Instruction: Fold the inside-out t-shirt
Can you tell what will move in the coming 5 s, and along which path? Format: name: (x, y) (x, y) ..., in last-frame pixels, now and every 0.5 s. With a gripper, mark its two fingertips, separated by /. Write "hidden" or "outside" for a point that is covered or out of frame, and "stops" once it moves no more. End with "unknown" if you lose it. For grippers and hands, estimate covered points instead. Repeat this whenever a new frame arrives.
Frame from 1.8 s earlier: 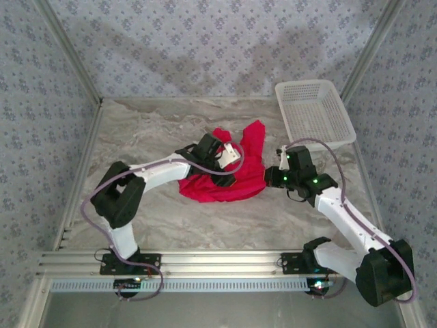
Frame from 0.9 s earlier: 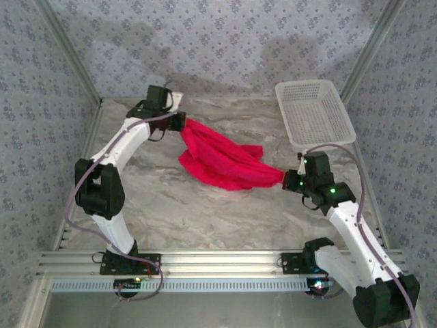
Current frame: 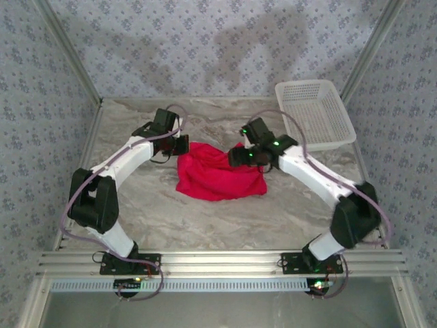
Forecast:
red t-shirt: (220, 173) (218, 173) (220, 151) (226, 152) (225, 152) (223, 150) (226, 142) (229, 141) (238, 153) (246, 165) (249, 169)
robot's left gripper: (186, 148)/(186, 148) (184, 145)/(184, 145) (186, 126)/(186, 126) (203, 126)/(203, 126) (203, 124)/(203, 124) (201, 120)/(201, 120) (175, 110)/(175, 110) (181, 120)/(187, 118) (213, 146)/(227, 146) (230, 137)/(230, 137) (208, 149)/(209, 149)
robot's right gripper: (233, 160)/(250, 159) (228, 156)/(229, 156) (249, 120)/(249, 120) (265, 120)/(274, 122) (228, 141)/(233, 141) (215, 142)/(223, 141) (222, 124)/(223, 124) (246, 126)/(247, 126) (252, 142)/(253, 143) (256, 141)/(256, 141) (252, 150)/(253, 150)

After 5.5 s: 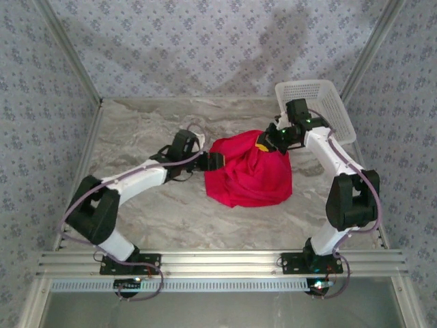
red t-shirt: (249, 169) (246, 163) (233, 135) (251, 141) (242, 128) (216, 114) (240, 168) stops
robot's left gripper: (212, 162)/(223, 161) (228, 156)/(228, 156) (205, 96)/(205, 96) (197, 101)/(197, 101) (182, 78)/(182, 78) (161, 25)/(161, 25) (212, 115)/(221, 109) (209, 124)/(221, 124) (183, 158)/(193, 154) (193, 186)/(201, 184) (169, 157)/(169, 157)
robot's right gripper: (257, 145)/(257, 145) (262, 146)/(262, 146) (268, 135)/(269, 136) (276, 123)/(276, 123) (275, 111)/(275, 112) (276, 120)/(276, 120) (282, 164)/(290, 174) (246, 143)/(257, 146) (231, 144)/(243, 145) (233, 154)/(245, 154) (249, 142)/(249, 142)

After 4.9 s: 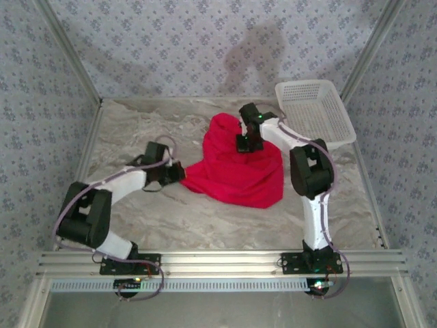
red t-shirt: (239, 165) (257, 166) (275, 166) (281, 167) (284, 166) (273, 162) (231, 151) (211, 139) (208, 162) (208, 176) (209, 176)
robot's left gripper: (184, 175)/(184, 175) (106, 114)/(106, 114) (136, 116)/(140, 112) (226, 173)/(237, 174) (256, 174)/(267, 177) (225, 148)/(225, 148) (155, 127)/(155, 127) (106, 82)/(106, 82) (157, 131)/(164, 126) (170, 165)/(181, 163) (179, 199)/(185, 198)
robot's right gripper: (242, 151)/(242, 151) (296, 107)/(296, 107) (289, 115)/(289, 115) (313, 129)/(313, 129) (319, 131)/(319, 131) (327, 132)/(328, 132) (313, 129)/(313, 129) (318, 115)/(318, 115) (273, 132)/(279, 138) (275, 156)/(280, 159) (268, 162)/(278, 166)

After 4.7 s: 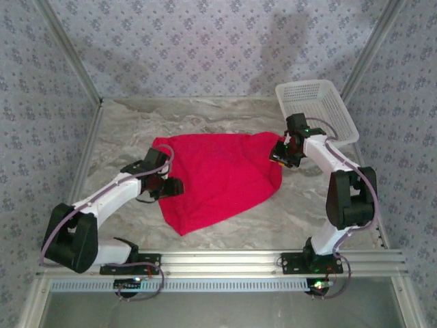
red t-shirt: (208, 176) (209, 176) (214, 178) (226, 180) (226, 178) (220, 167) (201, 172) (197, 172) (195, 172) (192, 172) (189, 172)
robot's left gripper: (169, 194)/(181, 191) (177, 193)/(177, 193) (155, 154)/(157, 153) (186, 193)/(197, 191) (190, 206)/(194, 206) (150, 158)/(150, 158) (145, 168)/(149, 165) (187, 174)/(198, 178) (214, 191)/(222, 199) (218, 184)/(220, 187) (216, 182)/(221, 186)
robot's right gripper: (272, 159)/(279, 162) (271, 163)/(271, 163) (285, 158)/(285, 158) (285, 168)/(285, 168) (284, 163)/(284, 163) (299, 169)/(299, 169) (273, 179)/(276, 180) (261, 186)/(268, 188) (259, 187)/(267, 190) (238, 192)/(252, 197) (246, 190)/(246, 190)

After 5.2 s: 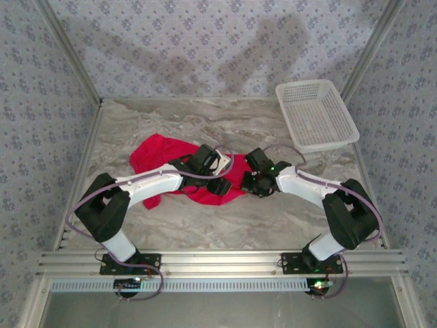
red t-shirt: (189, 172) (189, 172) (198, 172) (216, 176) (216, 176) (216, 176) (216, 176) (213, 176) (211, 175) (213, 177) (214, 177)
robot's left gripper: (217, 180)/(227, 187) (220, 184)/(228, 189) (227, 156)/(227, 156) (234, 167)/(234, 167) (238, 168)/(238, 168) (236, 166)/(236, 166) (234, 170)/(234, 170) (233, 170)/(233, 170) (215, 148)/(215, 148) (225, 169)/(225, 169) (226, 168)/(226, 168)
robot's right gripper: (246, 188)/(246, 188) (247, 190)/(247, 190) (267, 188)/(267, 188) (276, 191)/(280, 193) (246, 177)/(247, 178) (261, 164)/(274, 170) (261, 167)/(266, 169) (240, 169)/(249, 172) (248, 153)/(248, 153) (250, 199)/(258, 201) (245, 186)/(252, 186)

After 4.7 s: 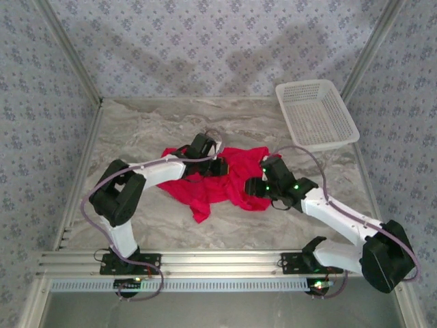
robot's left gripper: (227, 170)/(227, 170) (226, 168)/(226, 168) (211, 158)/(211, 158) (217, 160)/(217, 160) (213, 160)/(213, 160) (211, 161)/(211, 161) (211, 164)/(219, 165) (225, 176)/(232, 182) (230, 167)/(230, 167) (237, 148)/(237, 148) (215, 171)/(223, 175)
robot's right gripper: (248, 187)/(257, 188) (244, 185)/(250, 185) (244, 160)/(244, 160) (265, 185)/(265, 185) (232, 163)/(245, 165) (248, 164)/(248, 164) (249, 179)/(249, 179) (247, 173)/(247, 173) (249, 174)/(249, 174) (252, 180)/(252, 180) (247, 174)/(255, 176)

